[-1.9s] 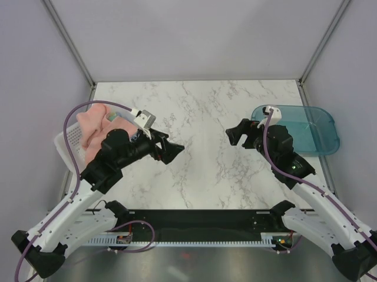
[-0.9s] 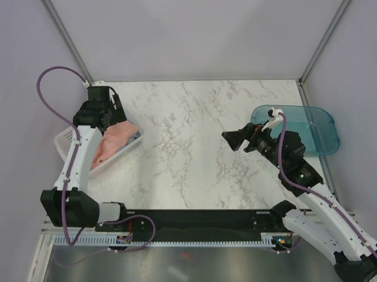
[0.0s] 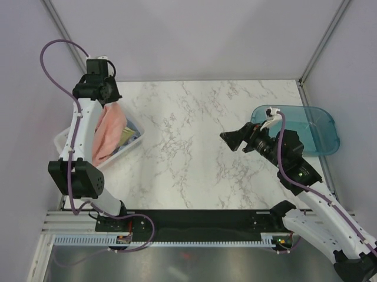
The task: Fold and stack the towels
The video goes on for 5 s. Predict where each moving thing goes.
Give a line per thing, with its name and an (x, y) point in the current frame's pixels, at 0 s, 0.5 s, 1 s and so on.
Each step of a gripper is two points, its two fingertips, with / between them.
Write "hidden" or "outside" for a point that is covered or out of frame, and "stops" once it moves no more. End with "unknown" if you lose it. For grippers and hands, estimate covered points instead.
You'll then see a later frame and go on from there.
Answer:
pink towel: (104, 133) (108, 113) (138, 120) (149, 144) stops
robot's left gripper: (115, 97)/(115, 97) (127, 37)/(127, 37) (192, 55)/(192, 55) (203, 138)/(213, 137) (170, 145)/(182, 145) (155, 173)/(167, 170) (147, 179)/(158, 174) (160, 167)/(169, 162) (159, 168)/(166, 163) (153, 171)/(161, 166) (156, 169)/(161, 164)
robot's right gripper: (221, 134)/(235, 131) (209, 106)/(223, 103) (214, 103)/(229, 96) (222, 130)/(238, 131) (212, 146)/(220, 144) (220, 153)/(226, 153) (218, 155)/(226, 154) (218, 156)/(224, 156) (218, 158)/(224, 157) stops

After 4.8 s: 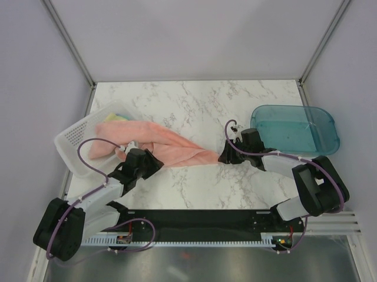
pink towel: (150, 145) (150, 145) (150, 145) (173, 92) (204, 112) (205, 122) (203, 125) (203, 121) (201, 132) (197, 116) (194, 101)
robot's left gripper: (155, 169)/(162, 163) (158, 167)/(159, 166) (158, 160)/(158, 160) (159, 57)/(159, 57) (136, 65)/(136, 65) (154, 64)/(154, 64) (164, 43)/(164, 43) (130, 86)/(130, 86) (139, 72)/(139, 72) (158, 22)/(158, 22) (170, 34)/(170, 34)
robot's right gripper: (219, 160)/(224, 159) (220, 160)/(223, 160) (223, 159)/(223, 159) (243, 60)/(243, 60) (293, 58)/(293, 58) (265, 55)/(265, 55) (236, 42)/(236, 42) (283, 82)/(283, 82) (272, 60)/(272, 60) (240, 19)/(240, 19) (232, 28)/(232, 28)

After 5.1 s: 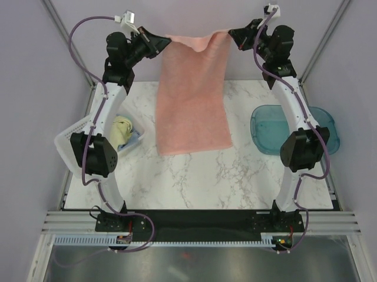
pink towel: (193, 99) (193, 115) (193, 120) (192, 110) (192, 111) (193, 118) (191, 105) (192, 113) (193, 121) (192, 122) (192, 124)
robot's left gripper: (170, 40)/(170, 40) (167, 87)/(167, 87) (163, 93)/(163, 93) (151, 70)/(151, 70) (148, 75)/(148, 75) (154, 102)/(154, 102) (154, 55)/(154, 55) (162, 103)/(162, 103) (169, 131)/(169, 131) (164, 144)/(164, 144) (162, 152)/(162, 152)
robot's right gripper: (231, 31)/(231, 31) (227, 78)/(227, 78) (231, 88)/(231, 88) (233, 56)/(233, 56) (232, 63)/(232, 63) (230, 80)/(230, 80) (225, 33)/(225, 33) (224, 88)/(224, 88) (228, 116)/(228, 116) (229, 130)/(229, 130) (229, 139)/(229, 139)

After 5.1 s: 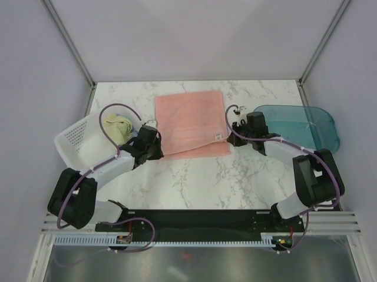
pink towel: (192, 125) (196, 131) (196, 136) (196, 138) (196, 139) stops
robot's left gripper: (162, 153)/(162, 153) (165, 160)/(165, 160) (161, 159)/(161, 159) (160, 167)/(160, 167) (160, 167)/(160, 167) (160, 167)/(160, 167) (160, 168)/(160, 168) (160, 167)/(160, 167) (161, 166)/(161, 166) (161, 160)/(161, 160) (157, 156)/(157, 156)
robot's right gripper: (229, 140)/(229, 140) (235, 146)/(235, 146) (232, 154)/(232, 154) (229, 163)/(235, 163) (230, 164)/(236, 169) (230, 163)/(235, 168) (231, 166)/(236, 171) (229, 166)/(234, 170) (231, 167)/(232, 168) (231, 159)/(231, 159) (226, 154)/(226, 154)

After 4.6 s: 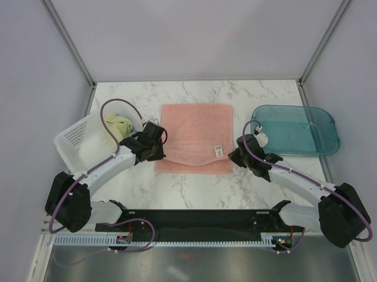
pink towel: (196, 139) (194, 141) (193, 144) (191, 147) (191, 150) (198, 145) (197, 149) stops
robot's left gripper: (161, 156)/(161, 156) (156, 159)/(156, 159) (154, 170)/(154, 170) (151, 173)/(151, 173) (153, 181)/(153, 181) (166, 173)/(166, 173) (160, 170)/(160, 170) (160, 183)/(160, 183) (162, 187)/(162, 187) (166, 188)/(166, 188) (162, 183)/(172, 180)
robot's right gripper: (230, 156)/(230, 156) (227, 159)/(227, 159) (227, 173)/(227, 173) (222, 174)/(222, 174) (227, 181)/(227, 181) (240, 166)/(240, 166) (236, 162)/(236, 162) (236, 177)/(236, 177) (237, 169)/(237, 169) (239, 173)/(239, 173) (242, 166)/(248, 169)

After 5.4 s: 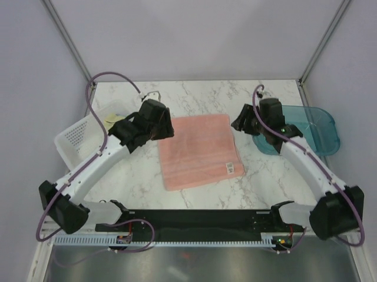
pink towel: (198, 152) (198, 152) (198, 152) (198, 152) (198, 152) (198, 151) (198, 144) (196, 116) (198, 111) (204, 140) (201, 149)
robot's left gripper: (160, 133)/(172, 131) (154, 118)/(163, 118) (158, 126)/(165, 127) (157, 121)/(164, 123) (156, 122)/(163, 124) (159, 124)/(163, 125) (163, 121)/(163, 121) (158, 91)/(158, 91) (154, 83)/(154, 83) (153, 106)/(153, 106) (169, 117)/(169, 117)
robot's right gripper: (233, 125)/(242, 127) (223, 113)/(230, 112) (224, 120)/(230, 119) (225, 118)/(232, 117) (224, 117)/(229, 116) (223, 116)/(227, 115) (223, 112)/(223, 112) (234, 76)/(234, 76) (249, 69)/(249, 69) (261, 98)/(261, 98) (231, 117)/(231, 117)

